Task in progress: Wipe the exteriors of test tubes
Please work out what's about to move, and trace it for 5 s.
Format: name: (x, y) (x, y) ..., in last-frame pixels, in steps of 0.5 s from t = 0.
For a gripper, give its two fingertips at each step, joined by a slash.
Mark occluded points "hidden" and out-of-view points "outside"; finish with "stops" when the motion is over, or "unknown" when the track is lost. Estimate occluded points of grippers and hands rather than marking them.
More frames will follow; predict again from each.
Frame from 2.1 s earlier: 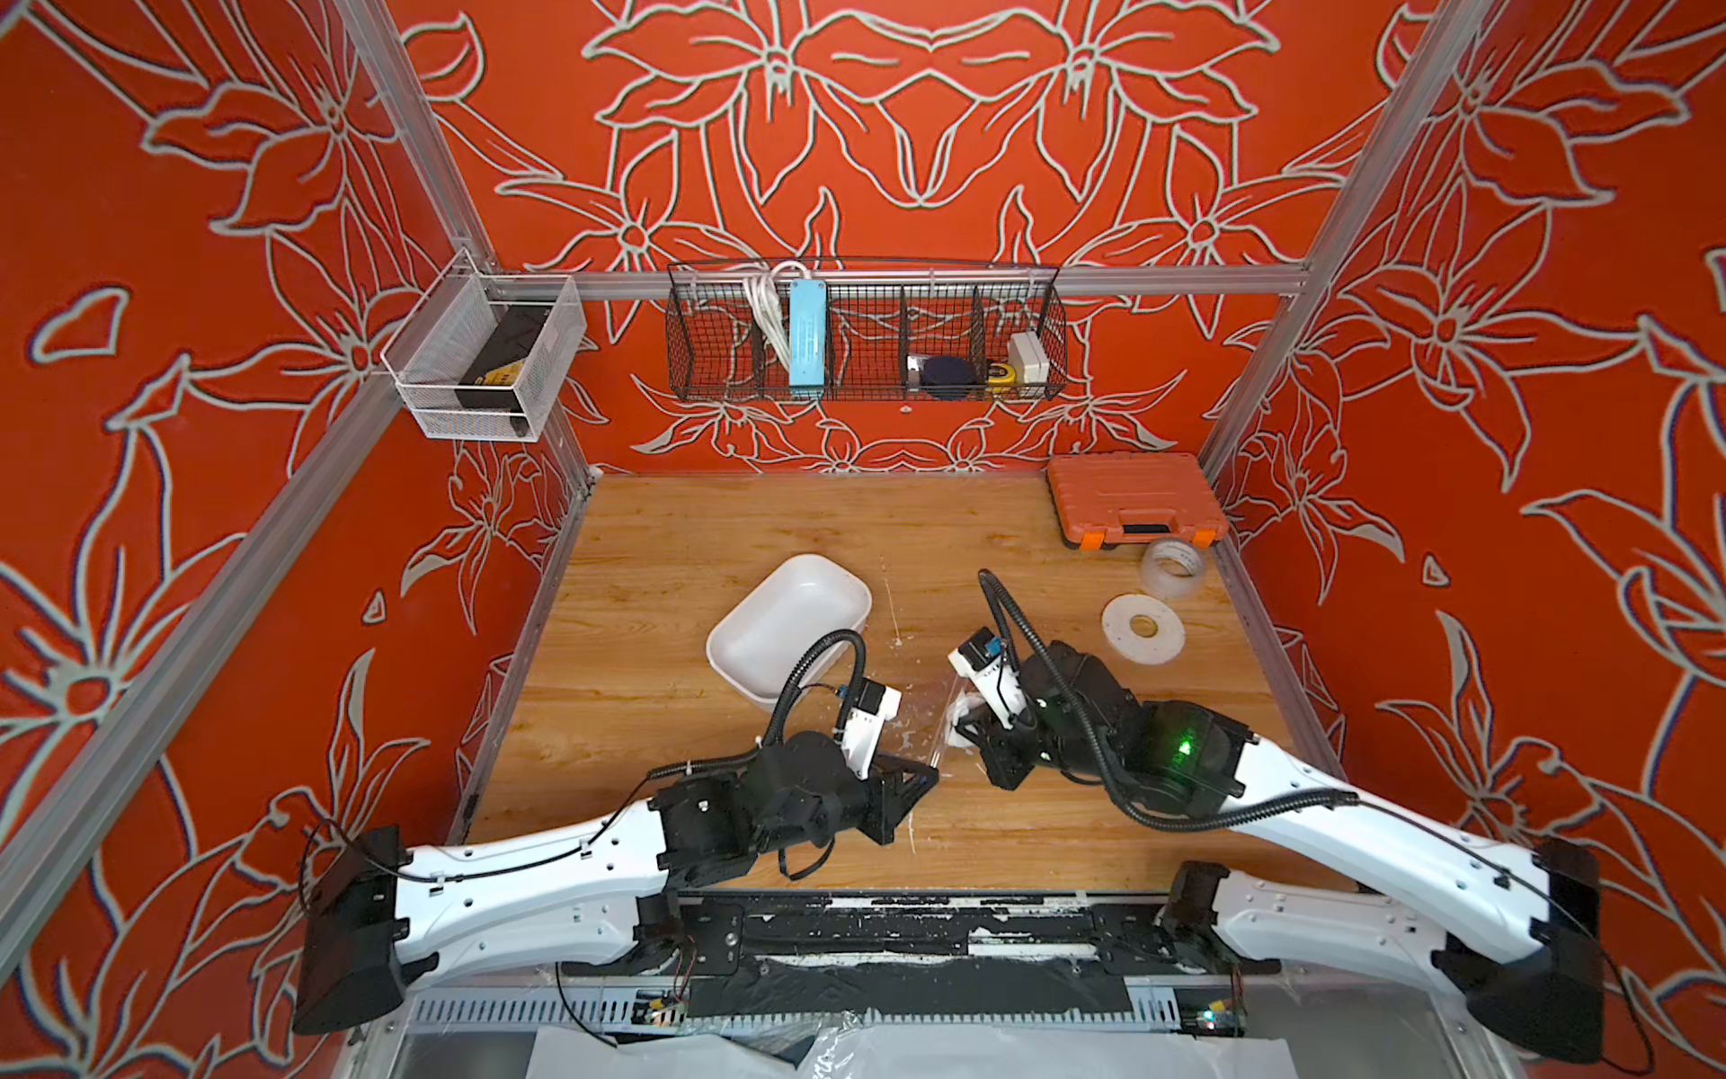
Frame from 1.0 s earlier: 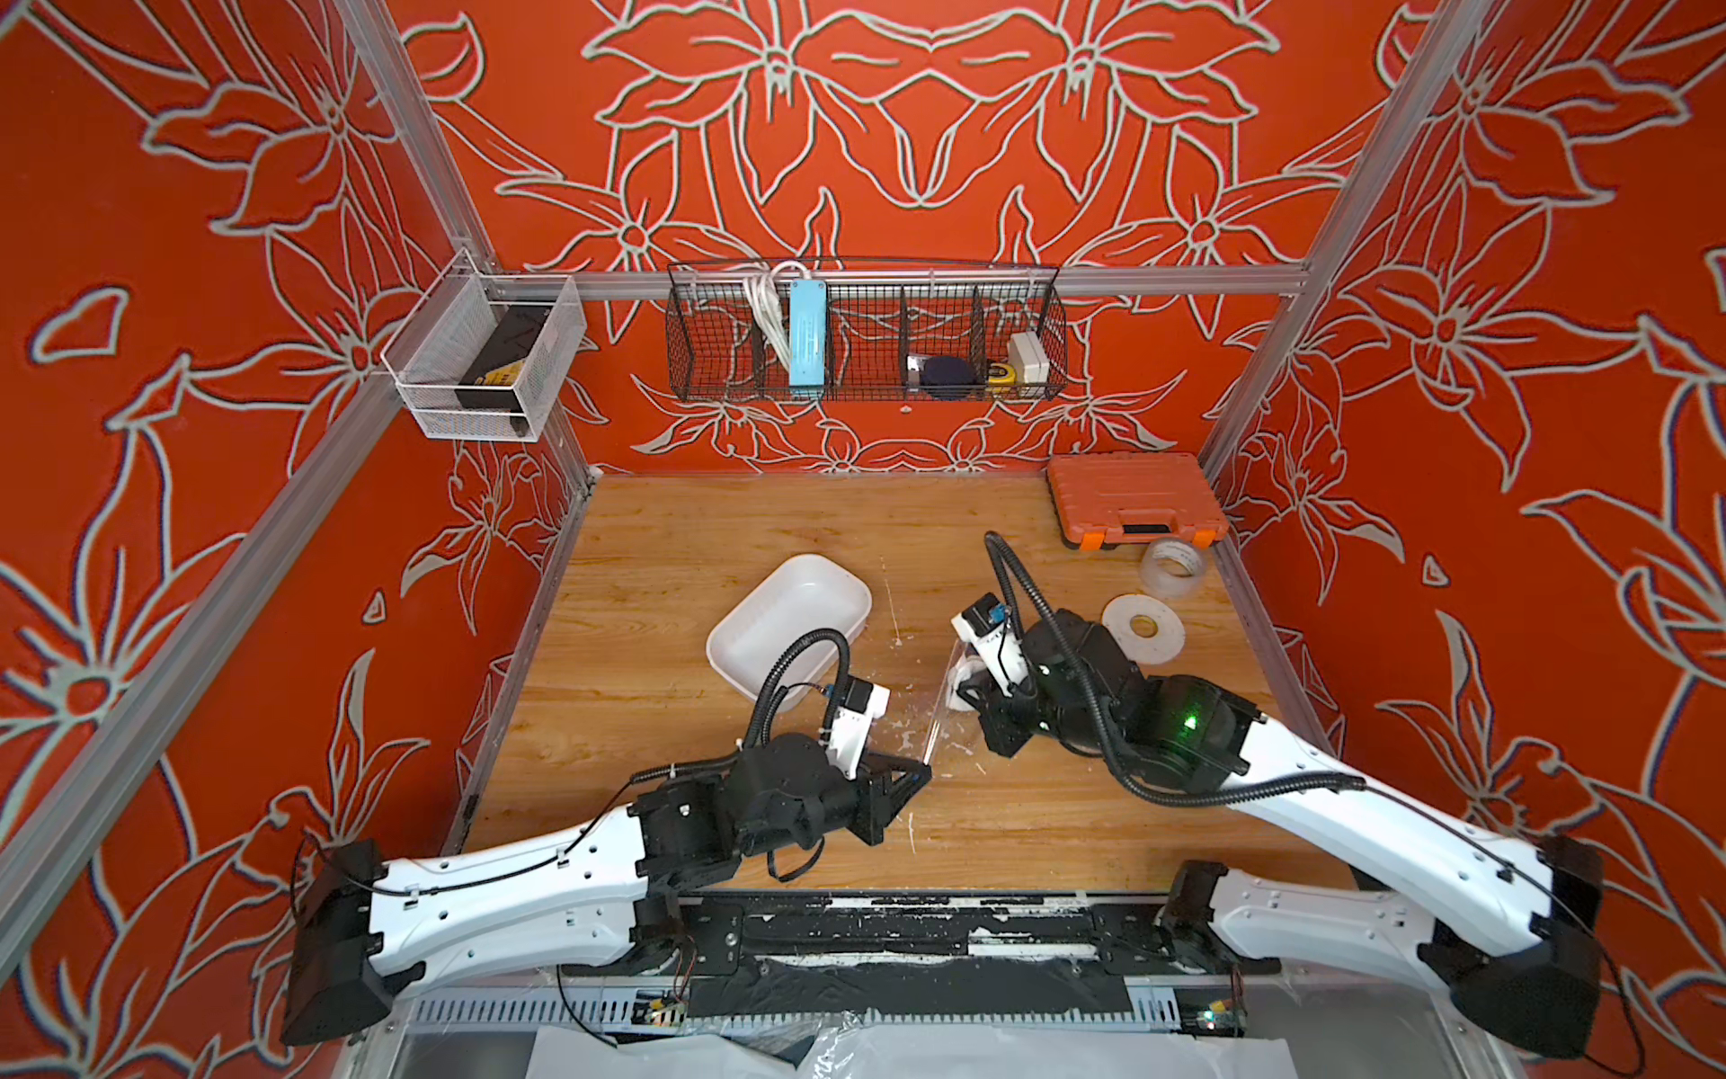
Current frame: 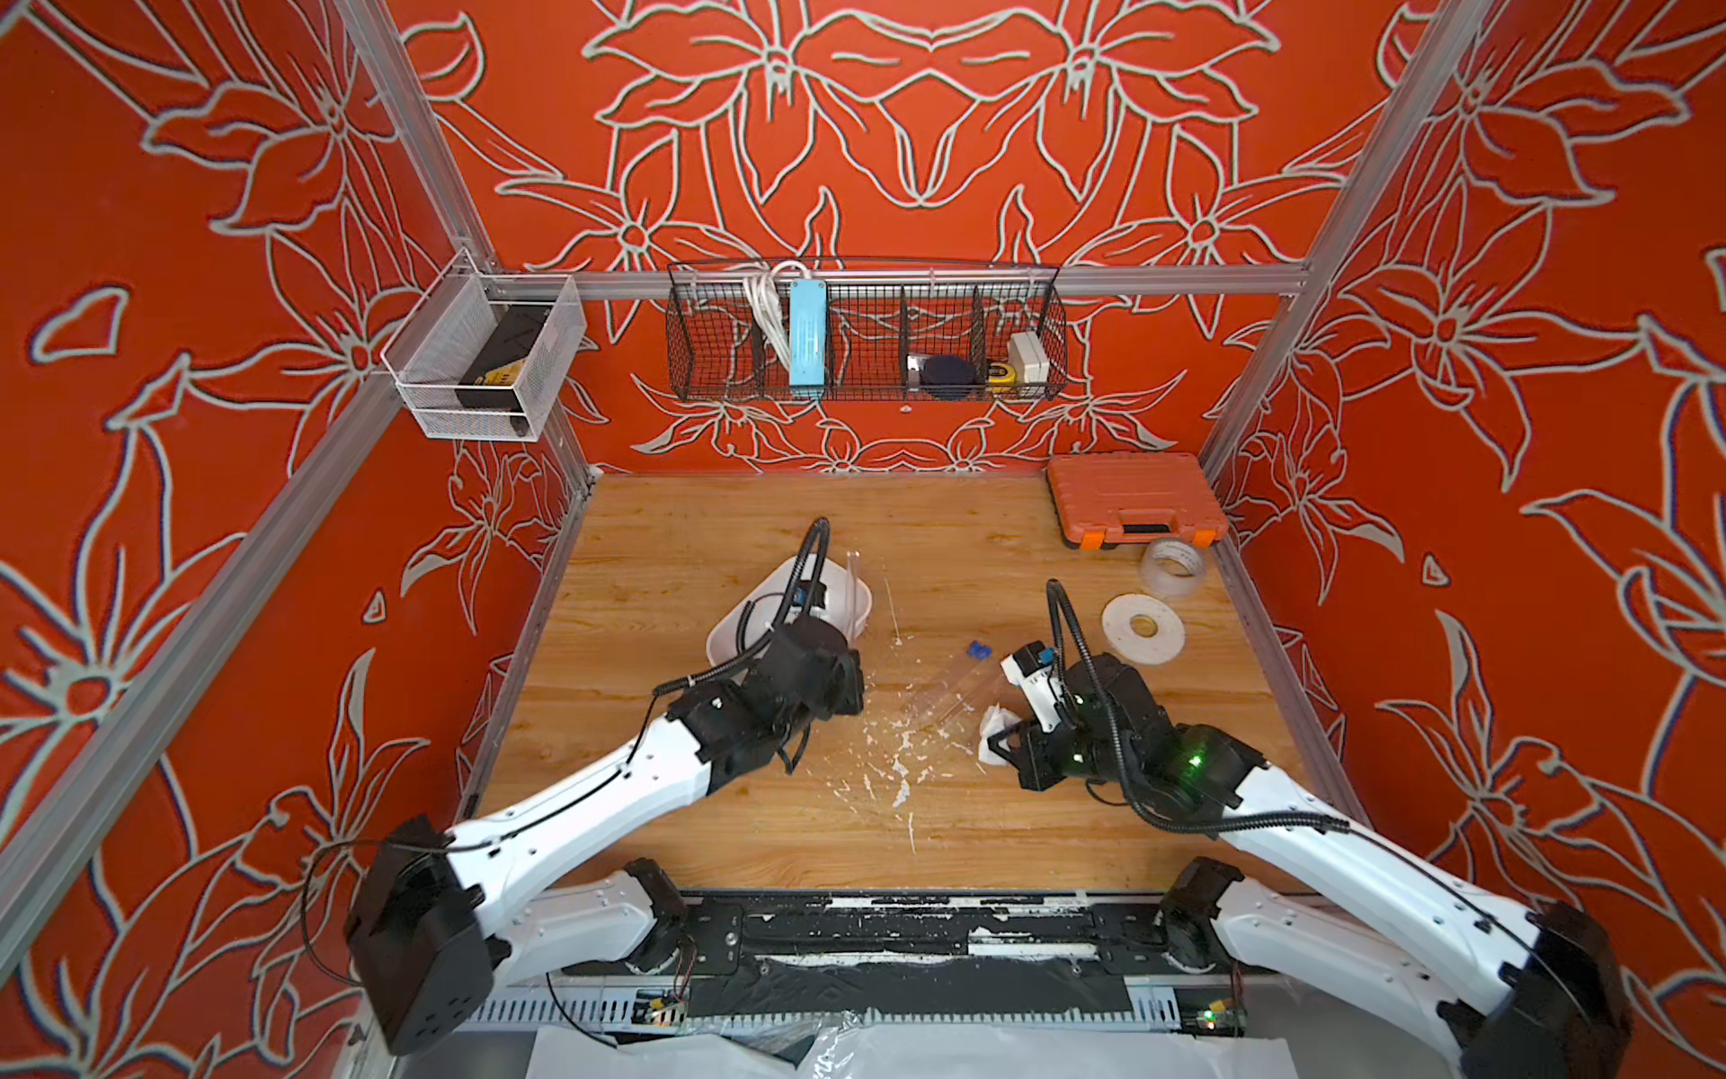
clear test tube with blue cap: (852, 610) hidden hidden hidden hidden hidden (796, 631) stops
white wiping cloth: (998, 734) (1001, 731) (1001, 734) (1001, 734) (1001, 734) (1007, 725) (1030, 708) (1038, 707) (1038, 716) stops
left gripper: (850, 664)/(860, 669) (833, 631)/(847, 637) (825, 629)/(839, 634) (814, 617)/(829, 624) (802, 631)/(825, 641) (852, 630)/(878, 641) (929, 679)/(953, 693) (937, 690)/(961, 703) (934, 677)/(956, 688) (928, 691)/(947, 701) (925, 691)/(938, 699)
right gripper: (987, 745)/(995, 734) (990, 742)/(998, 731) (992, 745)/(1001, 734) (990, 745)/(999, 734) (990, 746)/(998, 735) (996, 737)/(1005, 726) (1023, 713)/(1031, 703) (1033, 712)/(1041, 701) (1033, 721)/(1041, 710) stops

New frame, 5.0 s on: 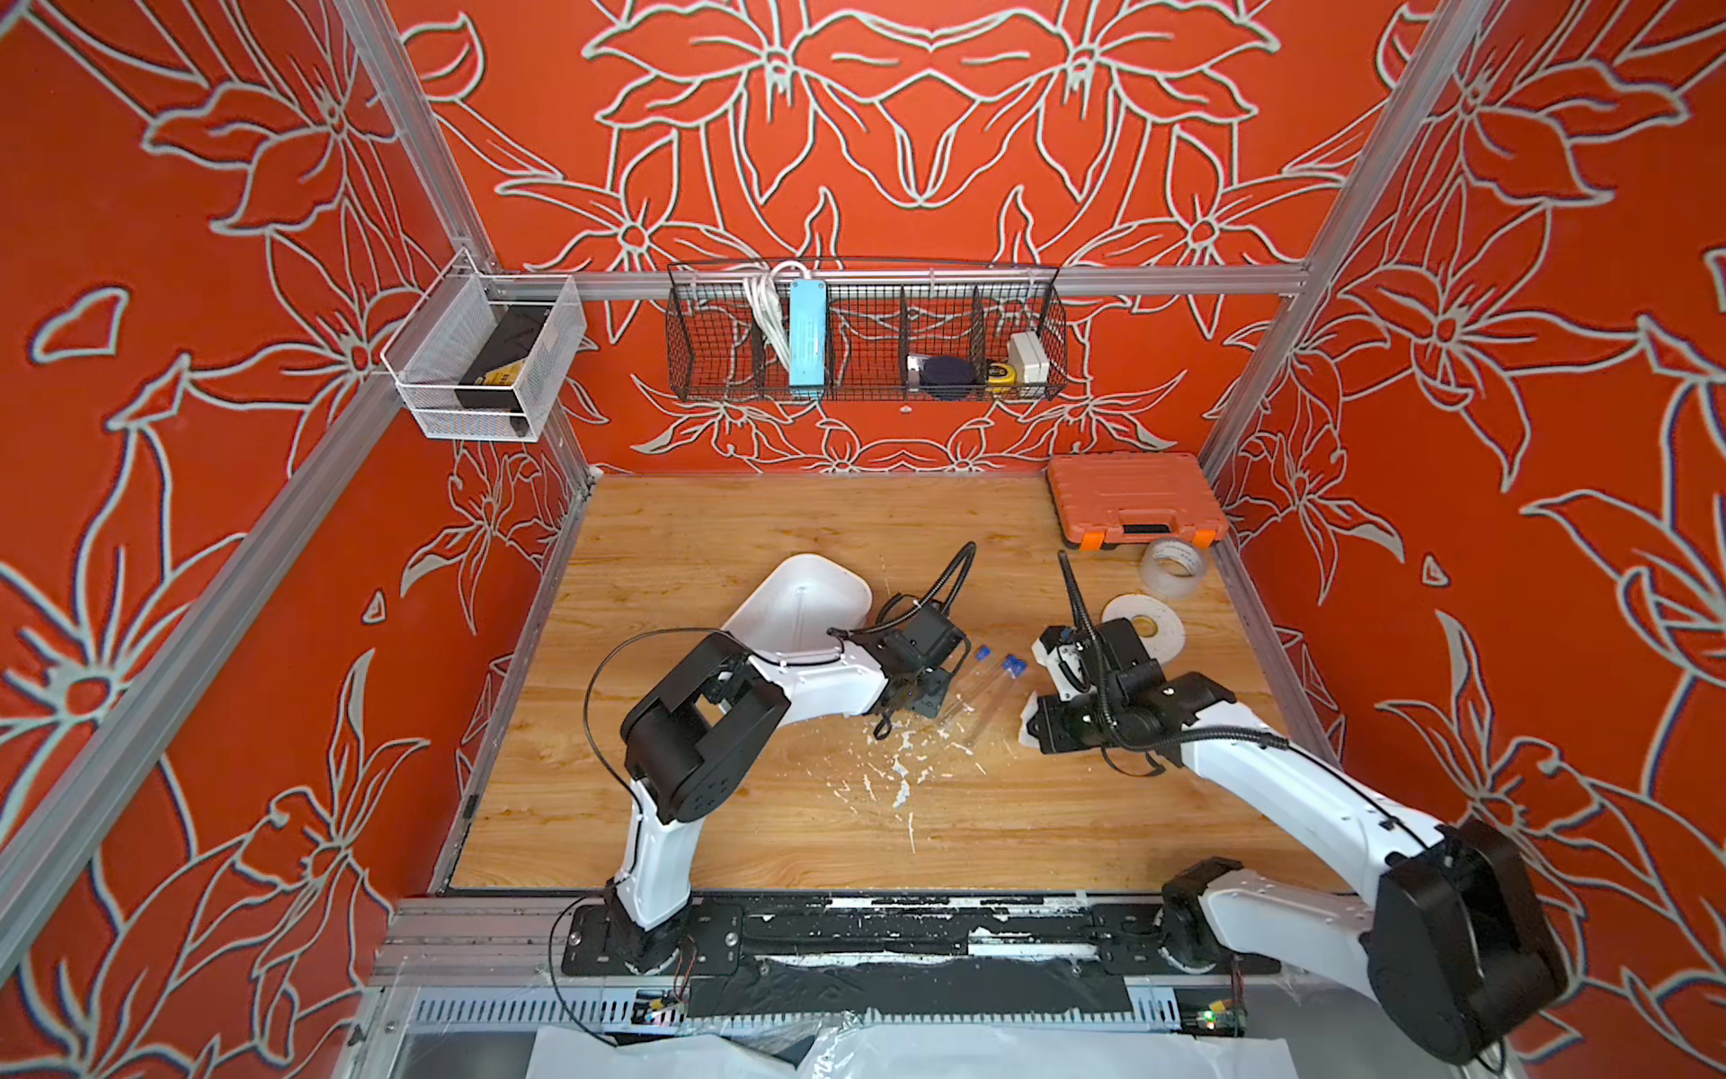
clear test tube with blue cap: hidden (903, 704) (898, 715) (893, 726) (893, 739) (893, 755) (906, 756) (921, 748) (928, 738) stops
white wiping cloth: (1033, 723) (1027, 739) (1033, 749) (1036, 754) (1031, 760) (1024, 763) (1001, 746) (958, 770) (935, 753) (943, 730) (952, 707)
left gripper: (925, 691)/(938, 699) (899, 725)/(912, 731) (886, 752)/(899, 757) (882, 766)/(895, 771) (882, 777)/(895, 782) (880, 790)/(891, 798) (886, 791)/(892, 801) (902, 787)/(905, 798) stops
right gripper: (1025, 728)/(1033, 718) (1021, 743)/(1031, 734) (1026, 749)/(1037, 741) (1031, 750)/(1042, 742) (1026, 754)/(1037, 746) (1018, 757)/(1029, 749) (1002, 754)/(1010, 743) (961, 778)/(969, 767) (935, 764)/(943, 753) (943, 741)/(952, 730) (952, 718)/(960, 707)

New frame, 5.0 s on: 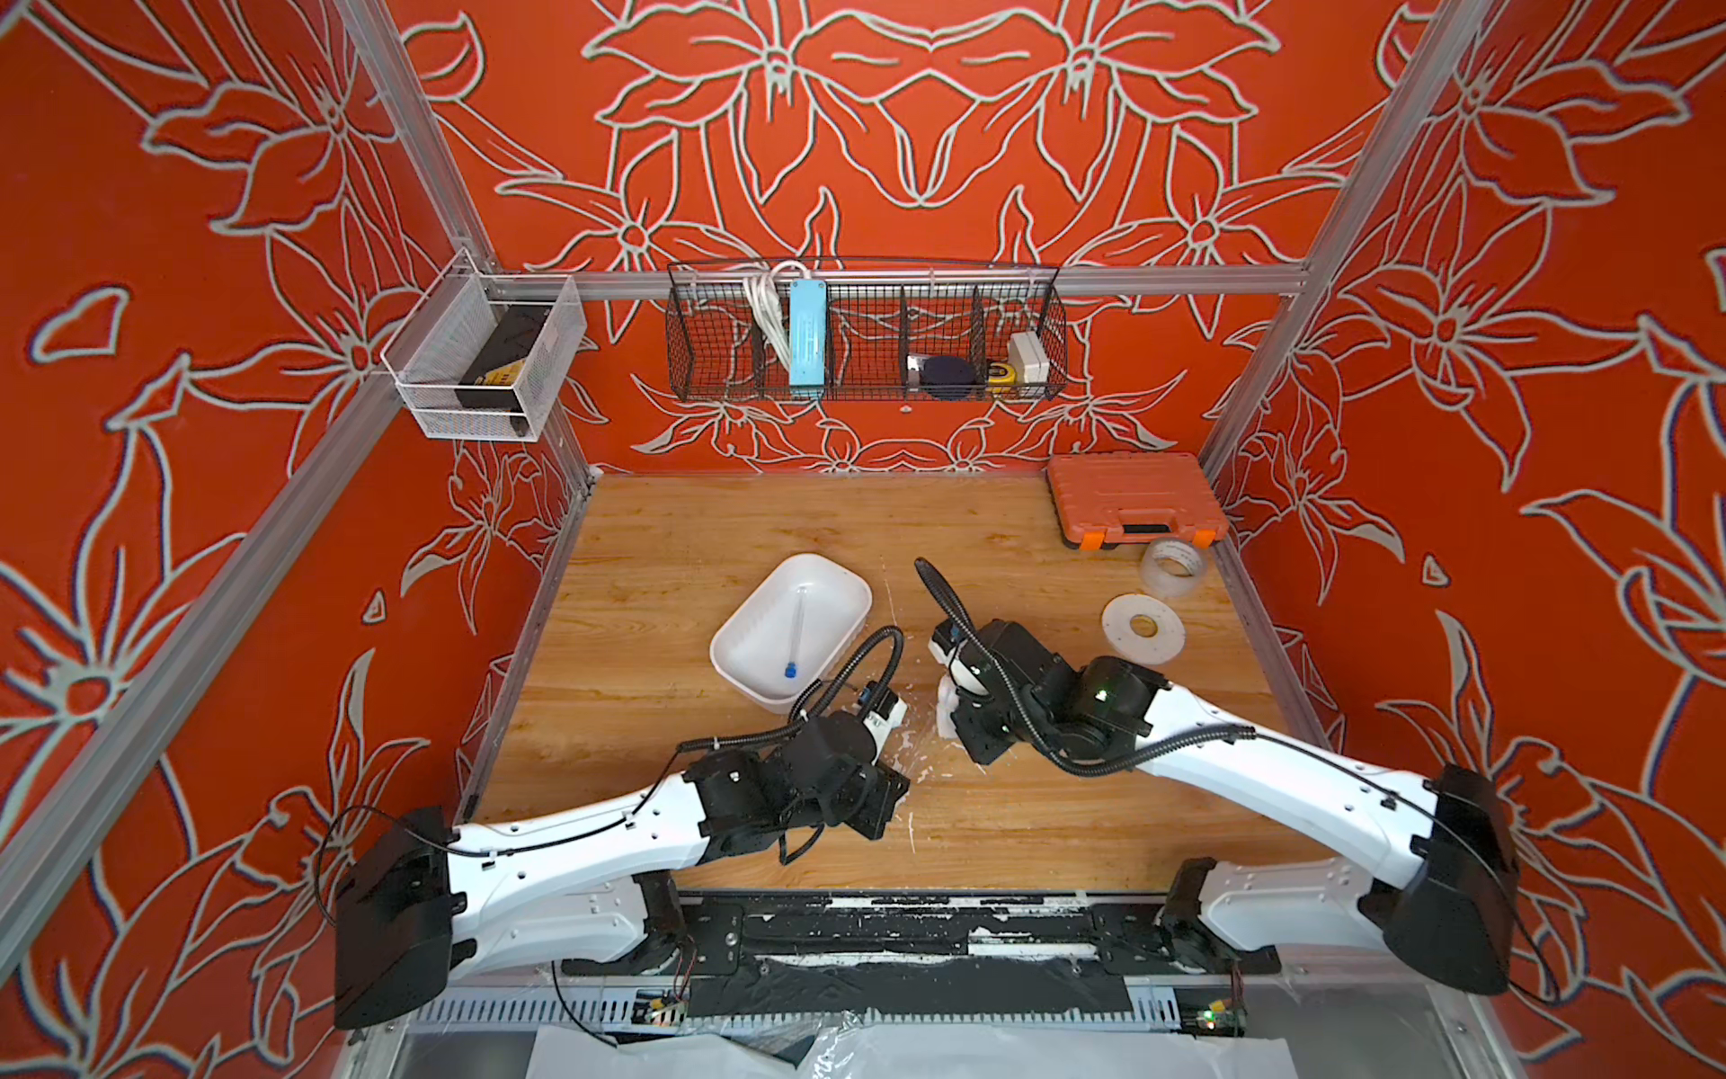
clear test tube with blue cap: (928, 731) (923, 735) (924, 734) (928, 734) (928, 736) (928, 736) (933, 730) (942, 722) (951, 714) (961, 711) (969, 714)
white wiping cloth: (952, 707) (918, 747) (918, 740) (946, 708) (939, 715) (928, 734) (947, 728) (960, 718) (957, 721) (961, 720) (968, 705)
left gripper: (906, 780)/(909, 790) (901, 781)/(904, 792) (903, 780)/(906, 791) (904, 780)/(906, 790) (905, 780)/(908, 790) (906, 780)/(909, 790) (911, 775)/(914, 786) (919, 770)/(922, 781) (930, 759)/(933, 770) (944, 754)/(945, 765) (953, 759)/(953, 769)
right gripper: (952, 718)/(960, 707) (921, 751)/(929, 740) (923, 743)/(931, 732) (944, 713)/(952, 703) (942, 722)/(950, 711) (933, 740)/(941, 729) (947, 734)/(955, 723) (954, 726)/(962, 715) (948, 733)/(956, 722) (953, 728)/(961, 718) (965, 712)/(974, 701)

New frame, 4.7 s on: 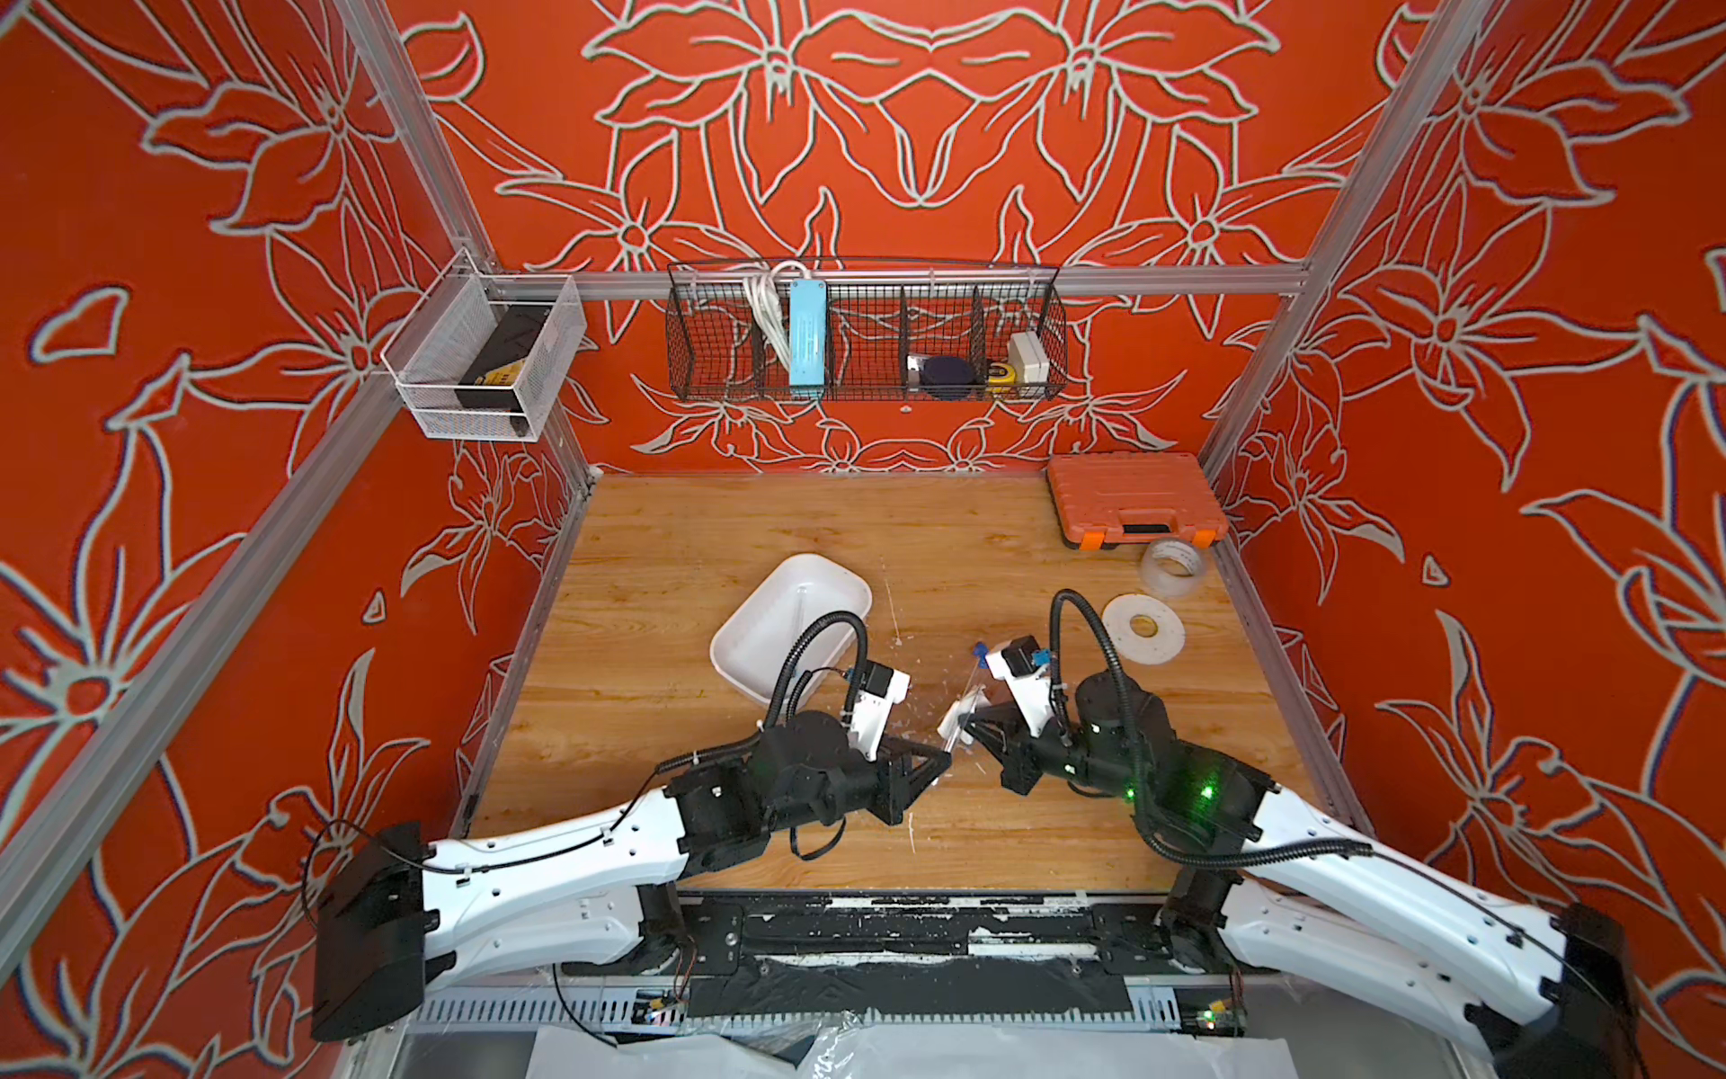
clear test tube with blue cap: (966, 712) (971, 715) (973, 715) (971, 718) (968, 722) (966, 726) (936, 712) (898, 750) (879, 750) (895, 744) (895, 740)
white wiping cloth: (963, 718) (971, 696) (986, 672) (995, 658) (995, 664) (995, 669) (990, 669) (998, 674) stops
left gripper: (949, 755)/(949, 766) (955, 761)/(955, 771) (957, 764)/(957, 775) (955, 766)/(955, 777) (952, 771)/(952, 782) (949, 777)/(949, 788) (920, 761)/(922, 771) (882, 790)/(893, 798) (879, 785)/(903, 798) (891, 782)/(916, 795) (895, 781)/(910, 792)
right gripper: (957, 723)/(966, 712) (971, 704)/(979, 693) (985, 684)/(993, 673) (992, 672)/(1001, 661) (990, 677)/(998, 666) (987, 682)/(995, 672) (984, 677)/(992, 666) (992, 680)/(1001, 669) stops

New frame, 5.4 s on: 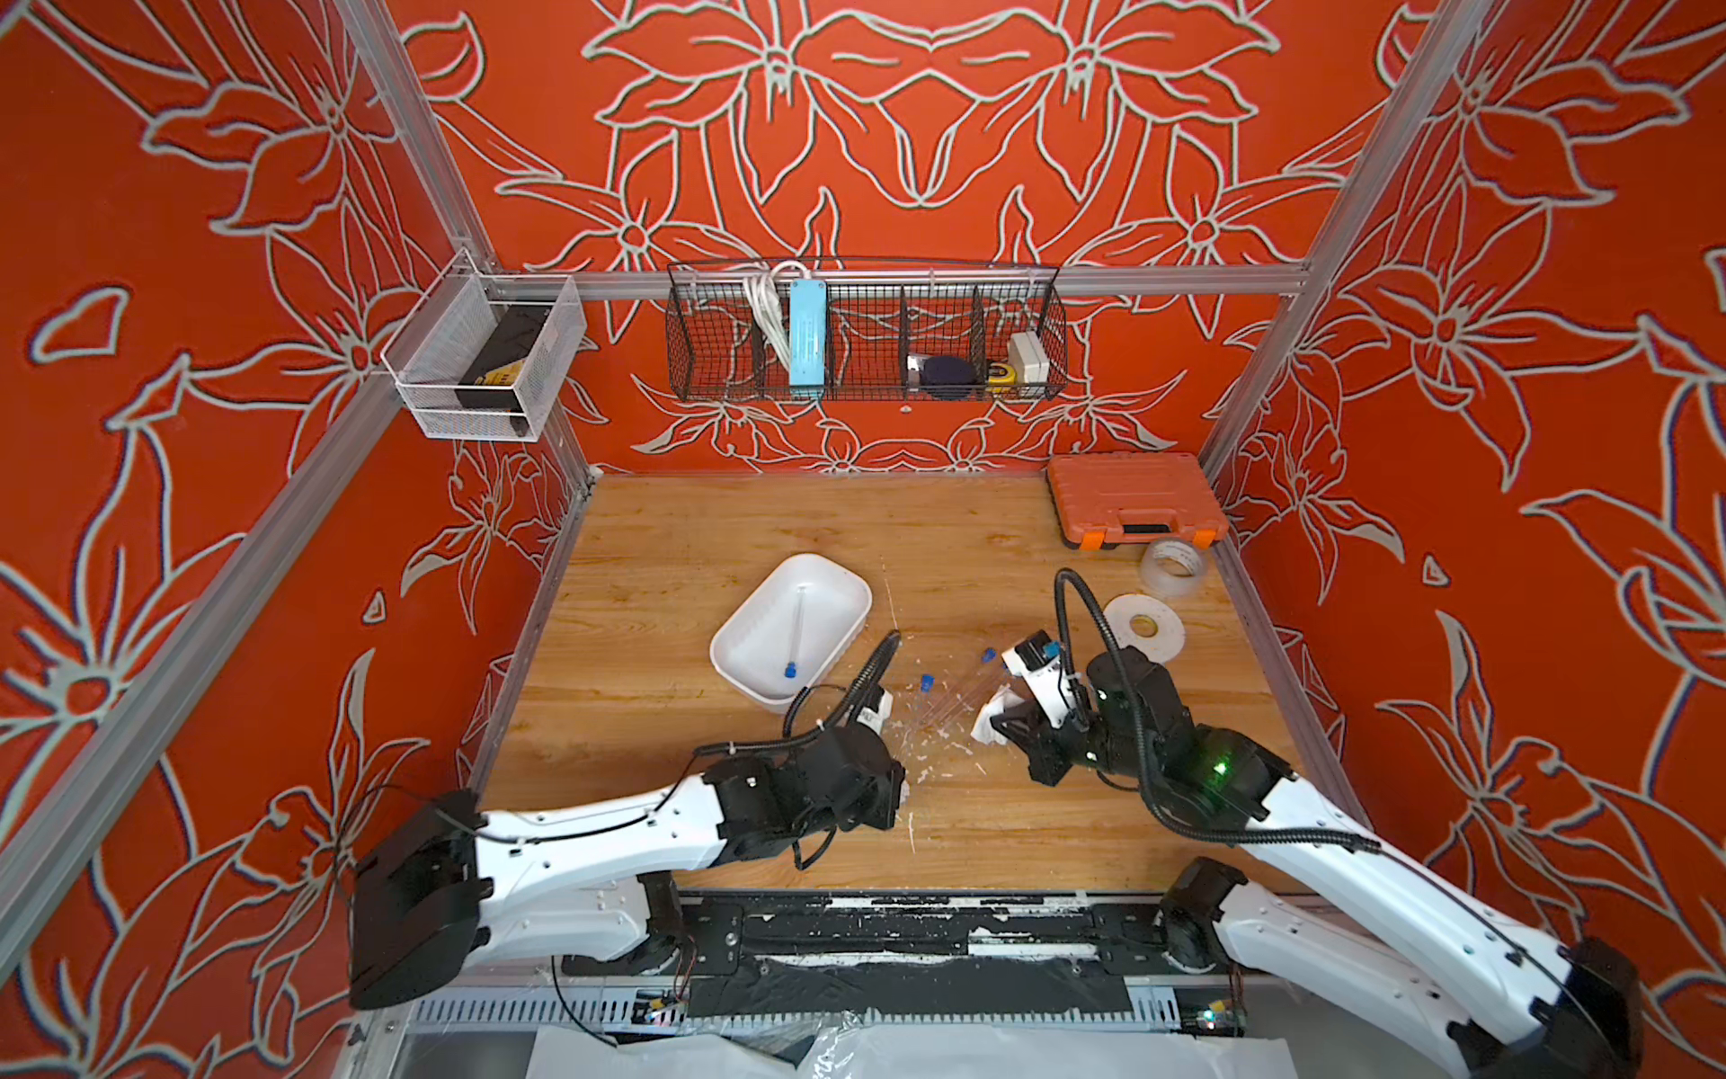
clear test tube with blue cap: (912, 728) (940, 712) (946, 713) (942, 717) (938, 719) (944, 716) stops
white wiping cloth: (995, 715) (955, 755) (943, 741) (948, 713) (961, 693) (952, 713) (946, 726) (950, 720) (965, 680) (962, 687) (949, 709)
left gripper: (895, 771)/(903, 782) (926, 755)/(927, 766) (929, 759)/(929, 770) (925, 765)/(926, 776) (921, 767)/(923, 778) (924, 762)/(924, 773) stops
right gripper: (990, 723)/(998, 712) (949, 766)/(957, 755) (939, 748)/(947, 737) (945, 719)/(953, 708) (957, 702)/(965, 691) (947, 724)/(955, 713) (939, 738)/(947, 727) (942, 731)/(950, 720) (954, 691)/(963, 680) (951, 698)/(959, 687) (938, 723)/(947, 712)

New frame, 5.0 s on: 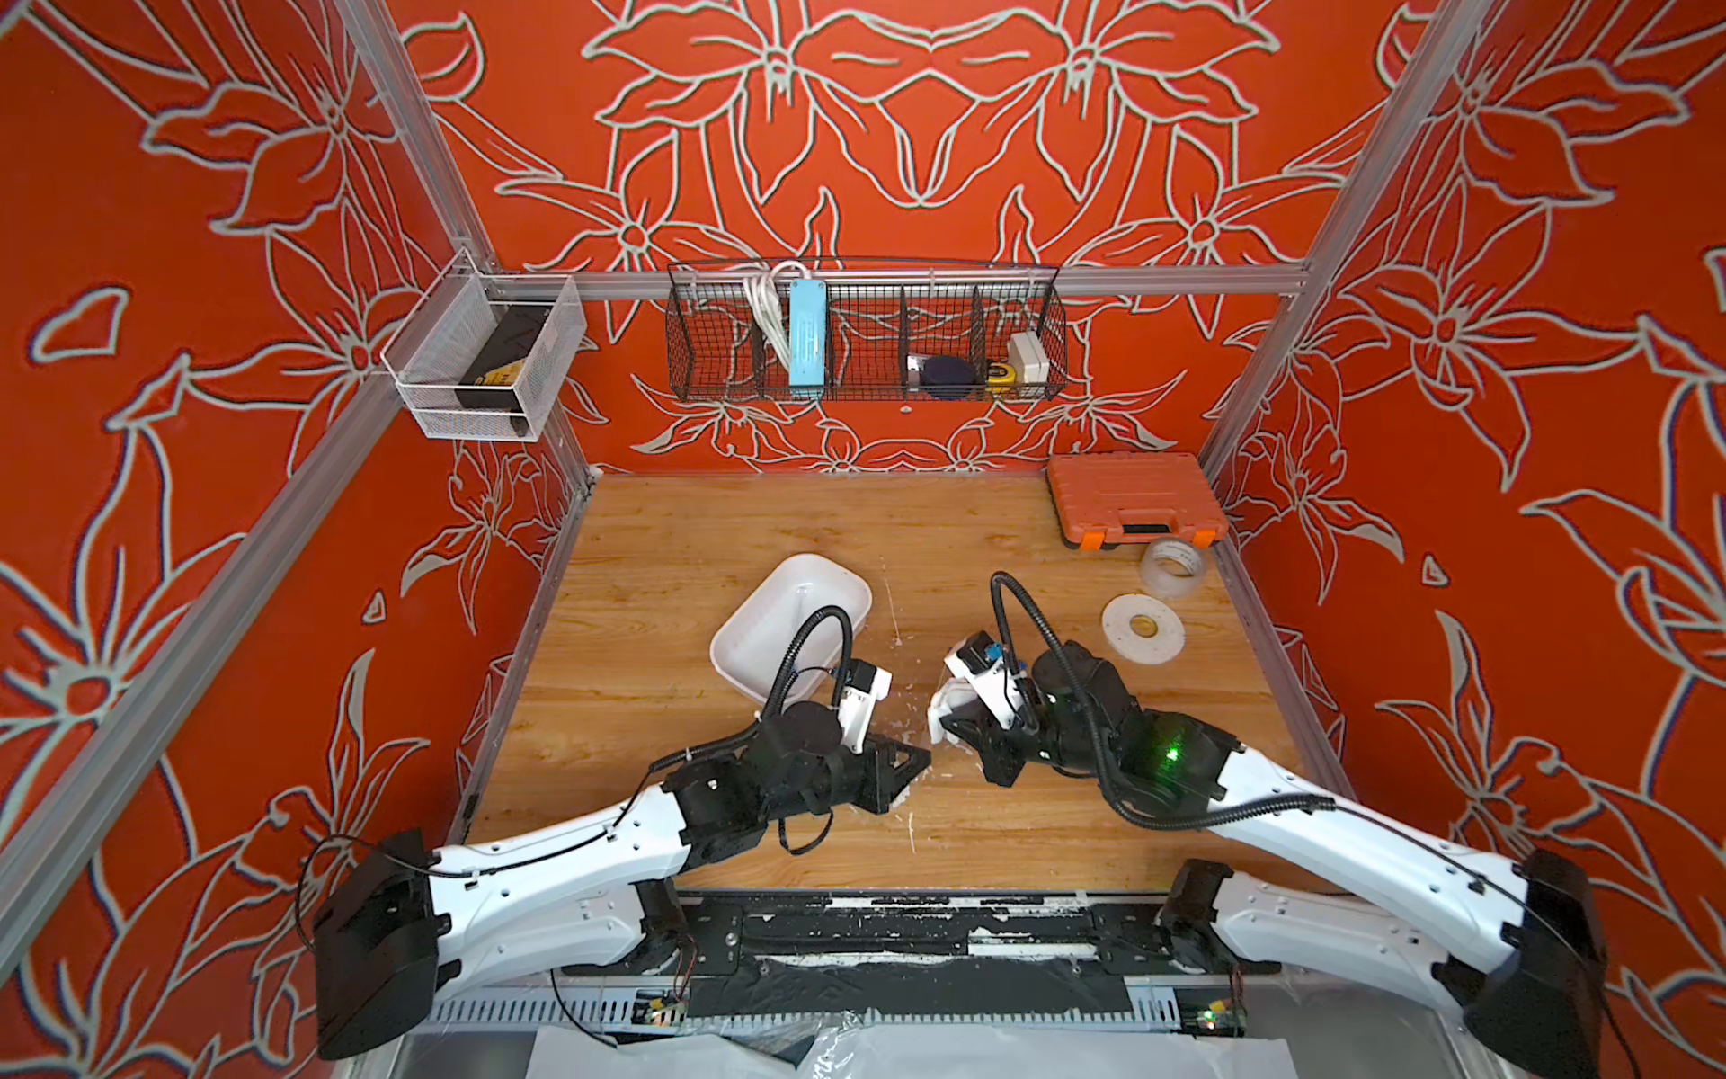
clear test tube with blue cap: (947, 707) (941, 694) (935, 679) (906, 651) (840, 629) hidden hidden hidden hidden (831, 647) (831, 647)
white wiping cloth: (949, 709) (940, 735) (920, 763) (918, 759) (948, 751) (966, 752) (973, 744) (1000, 709) (1028, 695) (1041, 707) (1041, 712)
left gripper: (930, 753)/(930, 763) (933, 740)/(933, 751) (927, 727)/(927, 738) (899, 696)/(903, 706) (836, 670)/(849, 676) (818, 664)/(832, 670) (814, 668)/(836, 675) (871, 671)/(895, 682) (914, 692)/(938, 705) (921, 712)/(946, 726) (925, 707)/(949, 721)
right gripper: (938, 723)/(947, 712) (930, 747)/(938, 736) (919, 767)/(927, 756) (920, 771)/(928, 760) (946, 767)/(954, 756) (959, 770)/(967, 759) (965, 761)/(973, 750) (991, 719)/(1000, 708) (1021, 700)/(1029, 689) (1035, 709)/(1043, 698) (1033, 714)/(1041, 704)

